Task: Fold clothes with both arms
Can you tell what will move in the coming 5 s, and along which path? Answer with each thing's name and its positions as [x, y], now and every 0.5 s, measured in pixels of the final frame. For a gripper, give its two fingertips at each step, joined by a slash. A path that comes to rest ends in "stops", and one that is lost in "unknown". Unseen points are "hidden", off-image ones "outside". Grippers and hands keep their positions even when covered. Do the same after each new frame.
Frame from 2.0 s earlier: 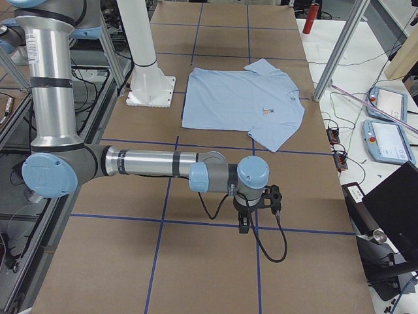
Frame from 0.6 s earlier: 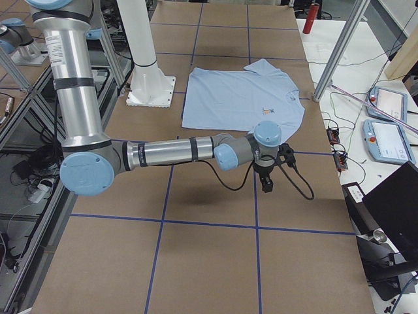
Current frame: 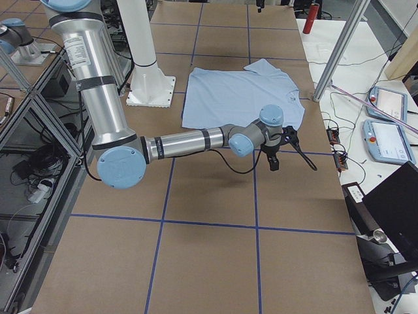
robot's right gripper: [266, 151]/[272, 168] [271, 140]/[275, 154] [273, 141]/[276, 155] [272, 142]/[275, 156] [272, 145]/[275, 156] [272, 146]/[274, 155] [273, 146]/[273, 146] [274, 132]/[274, 132] [270, 109]/[270, 110] [275, 103]/[275, 104] [276, 96]/[278, 104]

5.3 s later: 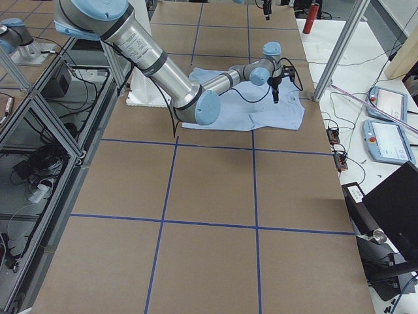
robot's left gripper: [269, 17]/[267, 22] [265, 34]/[265, 39] [263, 46]/[266, 52] [262, 55]/[266, 62] [263, 56]/[266, 63] [263, 57]/[265, 63] [263, 58]/[265, 62] [264, 59]/[265, 62] [265, 59]/[265, 59] [267, 63]/[267, 63] [271, 77]/[271, 77]
robot's right gripper: [274, 91]/[275, 103] [269, 92]/[267, 104] [265, 95]/[264, 109] stops

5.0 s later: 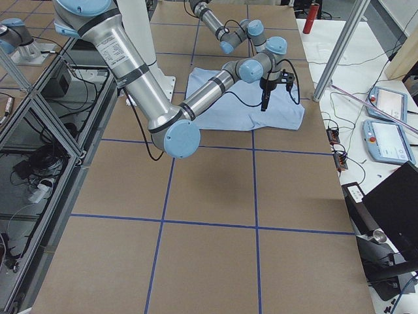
robot's left gripper: [271, 77]/[271, 77] [272, 82]/[272, 83] [269, 77]/[273, 83] [255, 64]/[257, 71] [245, 50]/[246, 56] [243, 47]/[243, 52] stops
robot's right gripper: [264, 98]/[263, 111] [263, 100]/[261, 113] [261, 100]/[260, 113] [243, 103]/[242, 116] [220, 108]/[219, 122] [198, 114]/[196, 127] [188, 117]/[186, 129] [187, 116]/[185, 128] [187, 117]/[185, 129] [187, 120]/[185, 129] [186, 124]/[186, 125]

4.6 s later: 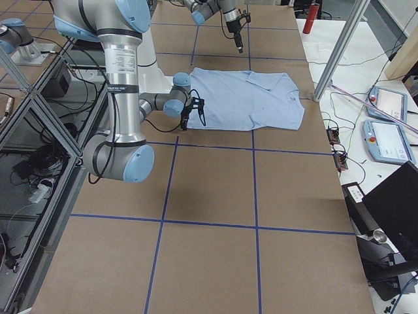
robot's left gripper: [242, 48]/[241, 53] [242, 49]/[241, 53] [230, 56]/[231, 61] [205, 63]/[206, 69] [198, 63]/[199, 69] [196, 68]/[197, 74] [196, 70]/[196, 74] [193, 71]/[193, 75] stops
robot's right gripper: [187, 121]/[185, 129] [186, 124]/[186, 124] [188, 118]/[188, 119] [193, 116]/[192, 116] [194, 115]/[194, 115] [196, 114]/[196, 115] stops

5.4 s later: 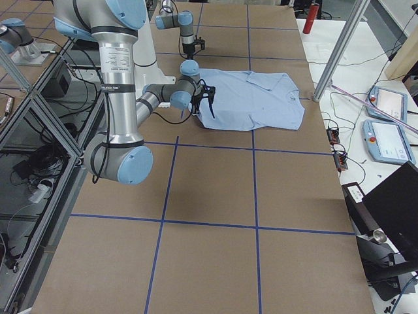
light blue t-shirt: [244, 99] [242, 97] [239, 96] [234, 96] [235, 96] [241, 96] [246, 96] [249, 96] [252, 96] stops
robot's left gripper: [192, 71]/[192, 71] [191, 65]/[191, 65] [181, 54]/[181, 54] [179, 51]/[179, 52] [194, 50]/[193, 50] [208, 52]/[208, 52] [229, 49]/[229, 50] [241, 54]/[241, 54] [249, 53]/[249, 53] [260, 57]/[260, 57] [264, 59]/[264, 59]
robot's right gripper: [197, 112]/[197, 113] [193, 106]/[192, 106] [179, 98]/[179, 99] [177, 96]/[176, 96] [197, 93]/[197, 93] [220, 98]/[220, 99] [233, 99]/[233, 100] [250, 103]/[250, 103] [265, 102]/[265, 103] [274, 108]/[274, 108] [277, 109]/[277, 110]

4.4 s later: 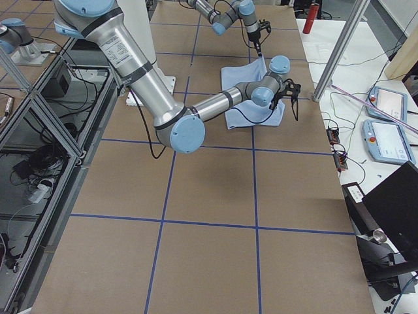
light blue t-shirt: [253, 96] [253, 96] [253, 96] [253, 98] [253, 98] [253, 98] [253, 98] [253, 98] [251, 99] [243, 102] [238, 105]
robot's left gripper: [259, 56]/[259, 56] [264, 59]/[264, 59] [265, 60]/[265, 60] stops
robot's right gripper: [274, 107]/[274, 108] [277, 110]/[277, 110] [277, 108]/[277, 109] [276, 108]/[276, 108] [277, 103]/[274, 111] [256, 99]/[251, 113] [239, 111]/[236, 124] [237, 116]/[234, 129] [235, 121]/[233, 127] [229, 120]/[229, 120] [197, 120]/[197, 120]

